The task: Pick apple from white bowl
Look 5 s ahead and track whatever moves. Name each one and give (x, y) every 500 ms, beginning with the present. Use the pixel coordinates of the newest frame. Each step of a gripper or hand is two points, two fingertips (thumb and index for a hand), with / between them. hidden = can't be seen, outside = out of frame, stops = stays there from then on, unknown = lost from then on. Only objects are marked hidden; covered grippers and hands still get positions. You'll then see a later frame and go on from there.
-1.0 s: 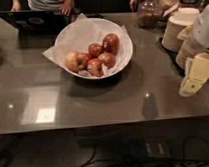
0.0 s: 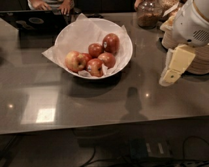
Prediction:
robot gripper: (164, 84)/(161, 28) (144, 77)/(140, 22) (137, 75)/(132, 21) (123, 74)/(120, 21) (107, 65)/(106, 27) (94, 58)/(94, 32) (90, 60)/(88, 30) (86, 61)/(83, 30) (82, 62)/(77, 33) (81, 63)/(74, 35) (78, 65)/(70, 39)

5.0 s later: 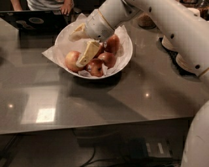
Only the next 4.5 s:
yellow-red apple: (75, 61) (75, 61) (75, 61) (75, 61) (75, 61) (74, 60) (73, 59) (76, 55) (80, 52) (93, 48)
robot gripper: (78, 65)/(70, 39) (77, 68)/(68, 44) (78, 70)/(69, 47) (77, 70)/(71, 51) (77, 69)/(71, 51) (77, 69)/(71, 50) (75, 68)/(70, 48) (79, 65)/(74, 43) (83, 61)/(79, 39) (95, 58)/(90, 34)
human hand on the right: (59, 10)/(62, 14) (59, 10)/(63, 14) (58, 9)/(62, 14) (57, 9)/(62, 14) (56, 9)/(62, 14) (57, 9)/(62, 14) (59, 10)/(63, 14) (67, 12)/(71, 15) (76, 14)/(78, 17) (72, 15)/(75, 18)

